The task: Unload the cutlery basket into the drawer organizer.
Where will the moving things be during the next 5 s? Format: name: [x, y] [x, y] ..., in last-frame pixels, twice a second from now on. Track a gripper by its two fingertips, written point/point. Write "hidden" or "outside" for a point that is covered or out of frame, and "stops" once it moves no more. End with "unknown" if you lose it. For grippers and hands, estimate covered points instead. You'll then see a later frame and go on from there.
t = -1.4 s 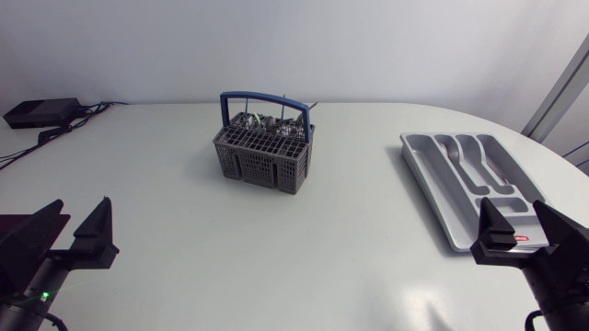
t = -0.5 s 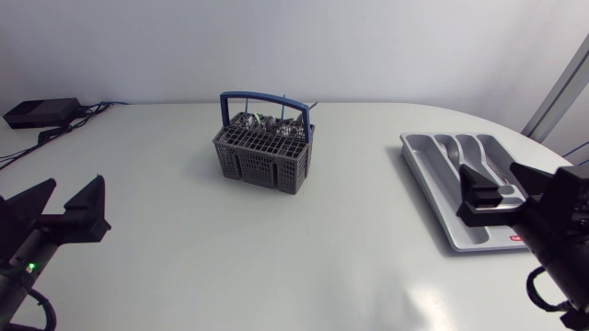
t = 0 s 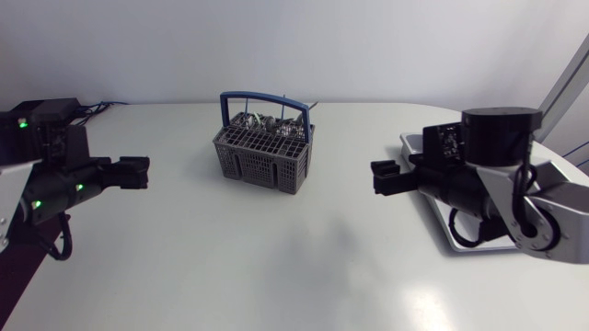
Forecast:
grey cutlery basket with blue handle: [264, 150] [264, 150] [264, 150] [269, 159] [278, 175] [287, 191] [286, 192] [274, 191] [261, 191] stops
silver fork: [282, 134] [282, 134] [282, 134] [287, 144] [297, 161] [306, 178] [306, 180] [296, 178] [284, 177] stops
robot's left gripper: [112, 160]/[153, 161] [153, 142]/[188, 155] [164, 139]/[198, 151] [161, 136]/[195, 148] [168, 139]/[200, 151] [197, 170]/[220, 182] [229, 189]/[237, 195] [212, 194]/[220, 200] [200, 200]/[208, 205] [205, 196]/[212, 202] [173, 173]/[191, 185]
robot's right gripper: [370, 166]/[411, 160] [315, 152]/[348, 139] [297, 131]/[319, 122] [303, 135]/[308, 132] [331, 174]/[340, 168] [368, 181]/[387, 170] [355, 195]/[356, 194] [328, 192]/[328, 192] [317, 189]/[317, 189] [320, 187]/[320, 187] [327, 190]/[347, 178]

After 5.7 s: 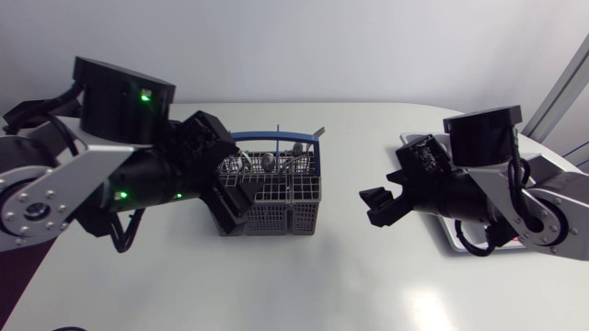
silver fork: [286, 175] hidden hidden [286, 175] [286, 174] [285, 172] [284, 170] [284, 165] [283, 159] [279, 144] [277, 137]
robot's left gripper: [238, 149]/[265, 187] [272, 149]/[299, 185] [279, 149]/[299, 175] [280, 149]/[292, 163] [286, 154]/[294, 164] [291, 155]/[293, 158] [289, 146]/[290, 147] [285, 140]/[286, 142] [287, 130]/[289, 131] [280, 115]/[282, 117] [281, 102]/[283, 104]
robot's right gripper: [359, 197]/[388, 179] [353, 199]/[382, 181] [351, 195]/[380, 177] [350, 199]/[379, 180] [350, 201]/[379, 182] [350, 202]/[378, 184] [349, 204]/[377, 185] [346, 207]/[373, 188] [319, 211]/[346, 187] [306, 219]/[331, 194] [297, 214]/[321, 189]

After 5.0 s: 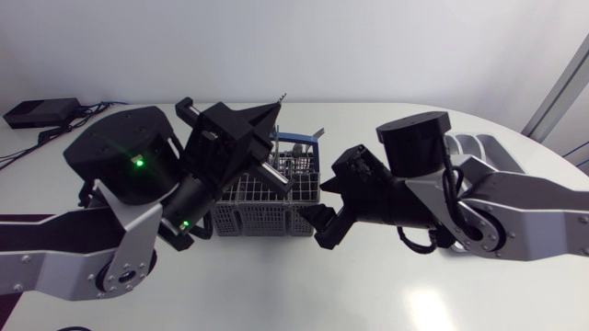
silver fork: [277, 137] [275, 120] [283, 117] [289, 120] [291, 127] [290, 128] [296, 130] [314, 134] [332, 138] [369, 140] [434, 140]
robot's left gripper: [281, 102]/[283, 104] [279, 80]/[282, 82] [284, 72]/[287, 73] [287, 76]/[289, 77] [288, 83]/[291, 84] [286, 84]/[288, 85] [286, 83]/[289, 84] [283, 79]/[293, 83] [260, 34]/[306, 43] [209, 35]/[255, 46] [188, 66]/[230, 81]
robot's right gripper: [297, 214]/[321, 189] [300, 198]/[326, 171] [311, 158]/[338, 139] [294, 135]/[320, 124] [282, 126]/[304, 118] [280, 131]/[294, 125] [279, 132]/[283, 131] [280, 132]/[281, 132] [295, 153]/[296, 153] [378, 143]/[379, 142] [459, 150]/[461, 150]

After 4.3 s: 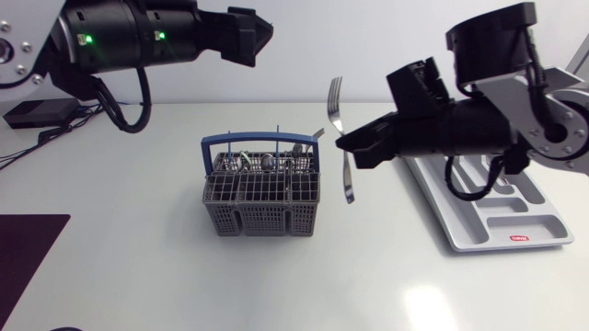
silver fork: [342, 140] [408, 140] [473, 140] [496, 146] [489, 155] [483, 160] [476, 166] [472, 169] stops
robot's left gripper: [227, 24]/[275, 32] [191, 51]/[235, 65] [188, 74]/[230, 90] [182, 83]/[223, 102] [191, 88]/[233, 110] [185, 83]/[228, 105] [153, 96]/[197, 117] [160, 156]/[195, 182] [172, 179]/[197, 200] [184, 190]/[204, 207] [201, 199]/[208, 206]
robot's right gripper: [340, 144]/[341, 144] [436, 146]/[438, 146] [487, 141]/[489, 141] [492, 145]/[493, 145] [484, 156]/[485, 156] [472, 164]/[477, 164] [464, 133]/[487, 129] [368, 142]/[387, 136] [314, 173]/[317, 172] [317, 179]/[318, 179] [337, 157]/[338, 157]

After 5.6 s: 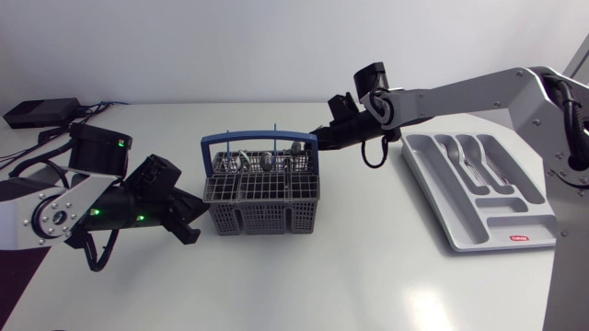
grey cutlery basket with blue handle: [261, 188] [260, 195] [265, 198] [265, 197] [265, 196] [265, 195] [265, 195] [264, 194] [260, 188] [254, 184] [249, 186]
robot's left gripper: [205, 203]/[210, 208] [200, 194]/[205, 198] [203, 184]/[209, 188] [208, 173]/[213, 176] [230, 160]/[235, 162] [208, 147]/[213, 150] [215, 197]/[220, 207] [269, 219]/[274, 229] [249, 199]/[255, 207] [195, 197]/[202, 205] [201, 206]/[207, 212]
robot's right gripper: [304, 150]/[304, 150] [316, 176]/[317, 176] [328, 186]/[329, 186] [317, 194]/[318, 194] [288, 224]/[289, 223] [326, 195]/[327, 195] [350, 183]/[351, 183] [340, 164]/[341, 164] [321, 140]/[322, 140] [301, 136]/[302, 136] [297, 154]/[298, 154]

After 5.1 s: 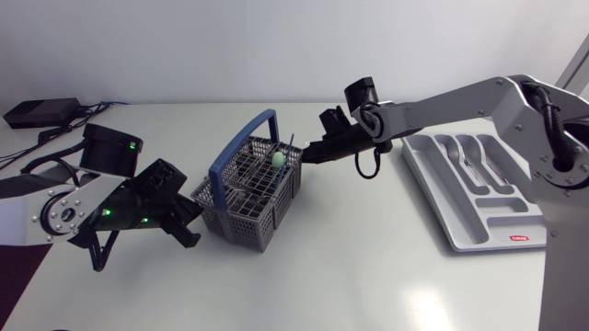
grey cutlery basket with blue handle: [248, 187] [251, 190] [254, 193] [258, 194] [262, 191] [262, 190] [259, 191] stops
robot's left gripper: [197, 206]/[203, 212] [184, 199]/[190, 203] [193, 189]/[198, 193] [215, 175]/[220, 179] [208, 172]/[213, 176] [179, 159]/[186, 164] [174, 156]/[182, 161] [202, 163]/[213, 179] [225, 177]/[236, 198] [240, 184]/[250, 203] [245, 185]/[248, 191]
robot's right gripper: [298, 162]/[298, 162] [296, 168]/[296, 168] [300, 192]/[300, 191] [313, 198]/[313, 198] [321, 189]/[321, 188] [333, 188]/[334, 187] [323, 196]/[324, 195] [341, 197]/[356, 188] [343, 201]/[361, 189] [344, 208]/[362, 196] [344, 211]/[363, 199]

